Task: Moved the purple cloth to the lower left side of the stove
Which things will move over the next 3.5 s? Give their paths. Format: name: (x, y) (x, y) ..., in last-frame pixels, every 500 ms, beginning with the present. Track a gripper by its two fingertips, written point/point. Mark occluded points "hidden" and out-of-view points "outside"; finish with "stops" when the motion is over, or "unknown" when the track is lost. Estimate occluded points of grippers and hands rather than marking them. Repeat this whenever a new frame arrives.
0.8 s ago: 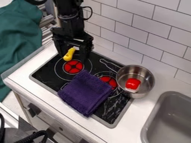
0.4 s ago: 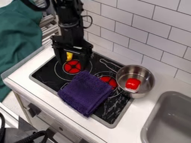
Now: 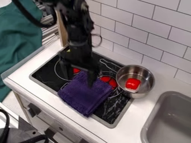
purple cloth: (85, 93) (85, 93) (85, 93) (80, 88) (56, 72) (48, 69) stops
robot gripper: (69, 80)/(90, 87) (70, 90)/(91, 97) (70, 94)/(93, 100) (65, 90)/(85, 95) (42, 74)/(61, 77) (34, 66)/(53, 69) (31, 48)/(51, 54) (34, 42)/(55, 49)

